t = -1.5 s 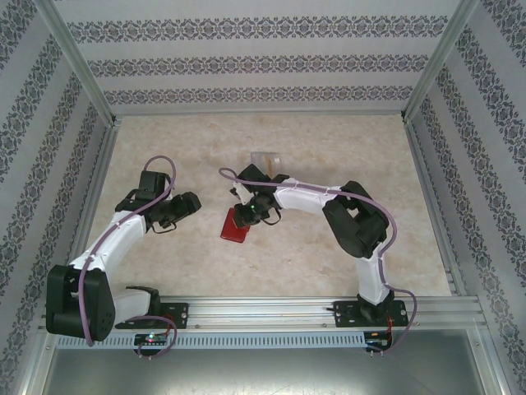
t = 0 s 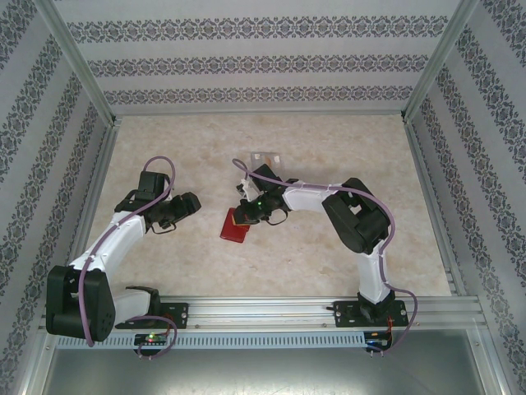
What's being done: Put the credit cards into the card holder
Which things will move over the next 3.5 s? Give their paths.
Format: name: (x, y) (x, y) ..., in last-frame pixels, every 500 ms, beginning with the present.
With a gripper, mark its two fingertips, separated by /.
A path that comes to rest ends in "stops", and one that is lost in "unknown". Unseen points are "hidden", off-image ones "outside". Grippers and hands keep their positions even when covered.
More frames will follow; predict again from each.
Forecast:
robot's left gripper: (179, 216)/(197, 206) (180, 216)/(198, 206) (156, 206)/(183, 195) (134, 203)/(164, 192) (157, 200)/(186, 203) (158, 189)/(185, 190) stops
robot's right gripper: (235, 223)/(236, 223) (237, 225)/(237, 225) (236, 199)/(245, 198) (316, 162)/(348, 162) (353, 200)/(383, 203) (344, 185)/(372, 187) (342, 180)/(370, 181) (342, 179)/(370, 181)

